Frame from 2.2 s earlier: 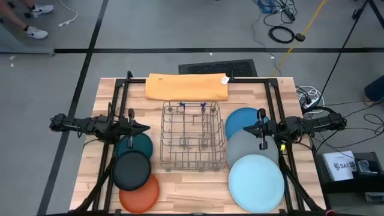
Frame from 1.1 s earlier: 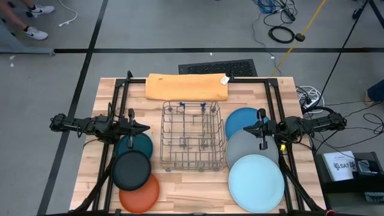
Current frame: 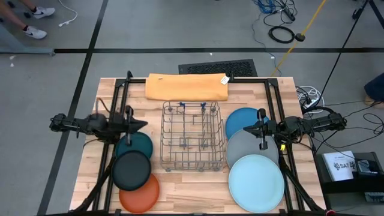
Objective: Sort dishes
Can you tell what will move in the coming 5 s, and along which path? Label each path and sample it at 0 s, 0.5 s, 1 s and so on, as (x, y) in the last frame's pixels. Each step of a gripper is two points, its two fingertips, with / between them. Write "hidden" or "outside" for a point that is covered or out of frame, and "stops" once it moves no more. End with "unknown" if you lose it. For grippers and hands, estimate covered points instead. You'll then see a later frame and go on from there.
robot's left gripper: (148, 123)/(148, 123) (125, 116)/(125, 116) (150, 121)/(150, 122) (189, 110)/(187, 121) (207, 101)/(206, 112) (212, 94)/(212, 102) (227, 83)/(227, 88) (232, 77)/(233, 79) (234, 79)/(235, 81) (242, 97)/(241, 102) (242, 122)/(240, 129)
robot's right gripper: (243, 129)/(243, 128) (243, 129)/(243, 128) (243, 129)/(243, 128) (243, 129)/(243, 128) (245, 127)/(245, 127) (247, 125)/(247, 125) (247, 125)/(247, 124) (247, 128)/(247, 127) (248, 128)/(247, 126) (269, 123)/(267, 117) (275, 123)/(272, 114)

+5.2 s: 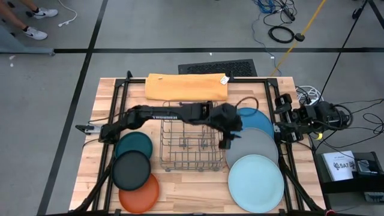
robot's left gripper: (242, 131)/(241, 138) (242, 146)/(241, 153) (247, 162)/(246, 170) (249, 175)/(248, 183) (252, 164)/(251, 171) (253, 179)/(250, 187) (249, 186)/(246, 193) (246, 181)/(243, 188) (248, 178)/(245, 186) (246, 169)/(244, 177) (243, 171)/(241, 180)
robot's right gripper: (277, 123)/(274, 112) (281, 121)/(277, 109) (284, 122)/(280, 109) (284, 121)/(280, 109) (284, 121)/(280, 109) (283, 121)/(279, 109) (277, 123)/(273, 111) (253, 128)/(251, 117) (234, 127)/(234, 119) (229, 134)/(229, 134) (222, 143)/(222, 143)

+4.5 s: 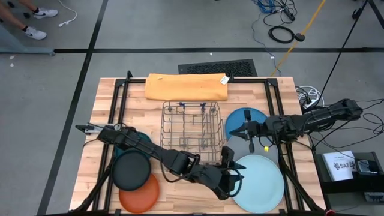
wire dish rack: (192, 136) (192, 136) (192, 136) (192, 136) (192, 136) (189, 131) (187, 127) (192, 122) (196, 120) stops
robot's left gripper: (246, 169)/(244, 177) (243, 171)/(241, 180) (238, 175)/(236, 184) (237, 174)/(236, 183) stops
robot's right gripper: (229, 134)/(229, 134) (222, 143)/(222, 143) (216, 151)/(216, 148) (218, 164)/(215, 154) (208, 166)/(206, 158) (202, 156)/(202, 156) (202, 148)/(202, 148) (202, 143)/(203, 143) (208, 145)/(208, 145) (209, 150)/(209, 145) (209, 153)/(209, 142)

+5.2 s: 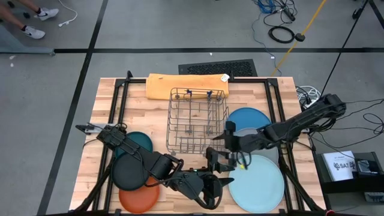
light blue plate: (256, 184) (256, 184) (256, 184) (256, 184) (256, 184) (256, 184) (258, 185) (258, 187) (260, 186) (263, 182) (266, 178)
robot's left gripper: (235, 169)/(234, 179) (235, 175)/(233, 183) (233, 177)/(228, 180) (234, 177)/(228, 179) (233, 171)/(227, 172) (235, 172)/(229, 173) (235, 177)/(229, 178) (236, 180)/(231, 181) (235, 181)/(234, 181) (235, 182)/(235, 182) (239, 186)/(239, 186)
robot's right gripper: (212, 151)/(212, 139) (233, 129)/(235, 123) (239, 131)/(241, 122) (239, 131)/(241, 122) (240, 131)/(241, 122) (239, 131)/(241, 122) (239, 131)/(241, 122) (239, 131)/(241, 122) (239, 131)/(241, 122) (239, 131)/(241, 122) (242, 134)/(243, 125)

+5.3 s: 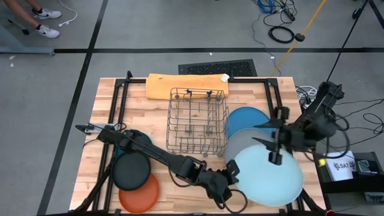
light blue plate: (268, 175) (263, 148) (239, 111) (218, 85) (210, 76) (205, 78) (204, 81) (203, 80) (202, 78) (204, 81) (205, 84)
robot's left gripper: (238, 181)/(238, 181) (236, 161)/(236, 161) (215, 129)/(215, 129) (184, 98)/(184, 98) (189, 80)/(189, 80) (180, 80)/(180, 80) (182, 83)/(182, 83) (185, 79)/(185, 79) (182, 74)/(182, 74) (186, 79)/(186, 79) (187, 80)/(186, 82)
robot's right gripper: (254, 138)/(255, 127) (282, 141)/(285, 130) (286, 150)/(288, 138) (273, 167)/(273, 157) (264, 161)/(263, 151) (262, 148)/(263, 139) (264, 141)/(264, 131) stops

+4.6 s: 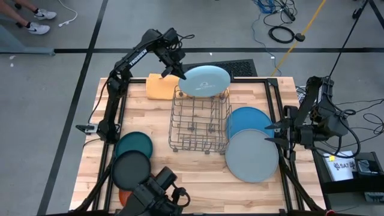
robot's left gripper: (186, 79)/(186, 79) (187, 81)/(186, 83) (187, 80)/(186, 82) (188, 75)/(187, 76) (186, 73)/(185, 75) (185, 72)/(185, 74) (186, 65)/(185, 67) (211, 109)/(209, 112) (228, 156)/(226, 158) (233, 168)/(229, 170) (234, 168)/(227, 173)
robot's right gripper: (265, 139)/(265, 130) (264, 140)/(264, 130) (264, 140)/(264, 130) (261, 137)/(262, 127) (261, 137)/(261, 128) (261, 138)/(261, 128) (261, 138)/(261, 128) (261, 137)/(262, 128) (262, 141)/(261, 131) (261, 153)/(261, 143) (262, 152)/(261, 142)

